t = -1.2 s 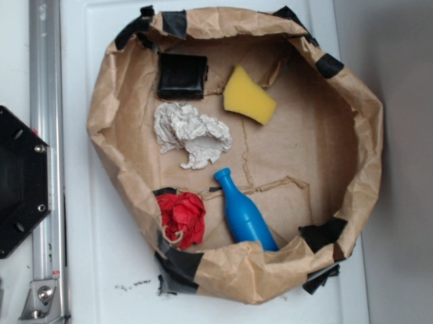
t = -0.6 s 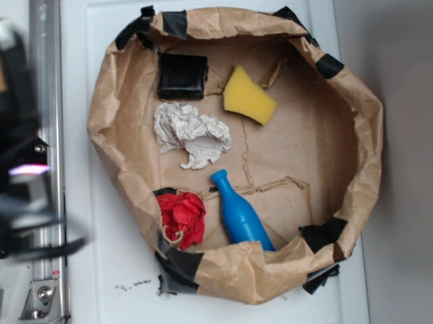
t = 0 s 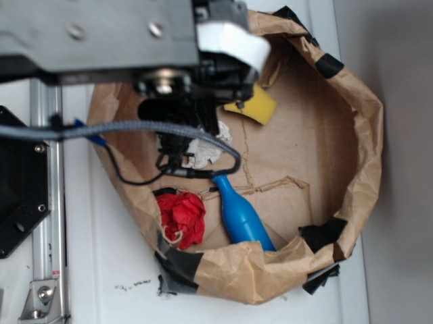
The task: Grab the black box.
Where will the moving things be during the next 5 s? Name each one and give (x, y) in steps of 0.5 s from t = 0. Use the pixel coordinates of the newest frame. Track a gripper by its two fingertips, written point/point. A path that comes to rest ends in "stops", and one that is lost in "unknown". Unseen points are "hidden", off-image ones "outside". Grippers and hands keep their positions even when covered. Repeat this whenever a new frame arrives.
black box: hidden hidden (183, 76) (183, 76) (184, 76) (185, 75) (184, 77) (183, 81) (182, 84) (183, 91) (185, 102)
crumpled white paper: (191, 134) (191, 134) (191, 134) (194, 134) (198, 134) (202, 134) (204, 135) (207, 137) stops
black robot gripper: (184, 146)/(191, 71) (156, 157)/(171, 86) (152, 139)/(173, 72) (162, 110)/(185, 50) (171, 107)/(190, 51) (180, 104)/(195, 51) (178, 108)/(195, 54) (173, 115)/(193, 58) (169, 122)/(191, 62) (169, 129)/(191, 69) (171, 136)/(191, 78)

